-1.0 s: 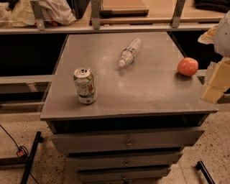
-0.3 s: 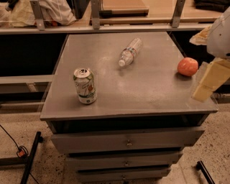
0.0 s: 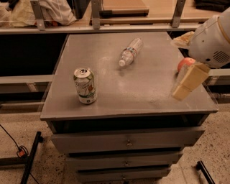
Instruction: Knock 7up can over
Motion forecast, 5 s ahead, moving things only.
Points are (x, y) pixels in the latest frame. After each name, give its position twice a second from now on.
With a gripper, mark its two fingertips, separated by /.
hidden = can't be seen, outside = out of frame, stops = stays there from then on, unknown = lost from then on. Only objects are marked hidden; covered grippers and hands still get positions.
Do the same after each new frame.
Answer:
robot gripper: (173, 98)/(171, 42) (145, 99)/(146, 42) (125, 99)/(127, 45) (109, 100)/(112, 50) (93, 100)/(97, 54) (89, 102)/(94, 57) (86, 104)/(91, 59) (82, 108)/(89, 65) (77, 110)/(86, 68) (74, 110)/(83, 71) (73, 104)/(80, 74)

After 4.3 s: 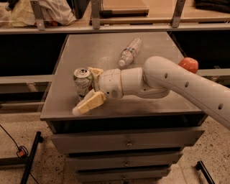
7up can: (85, 86) (84, 85) (83, 83) (82, 78) (82, 70) (83, 69) (85, 79) (88, 84) (96, 78) (97, 77) (98, 80)
robot gripper: (74, 112)/(83, 70) (74, 106)/(81, 73) (73, 99)/(79, 75) (73, 92)/(78, 75) (78, 86)/(81, 70) (82, 85)/(84, 70) (88, 94)/(89, 78) (96, 98)/(95, 83) (105, 91)/(102, 77) (107, 89)/(104, 74) (108, 93)/(105, 78)

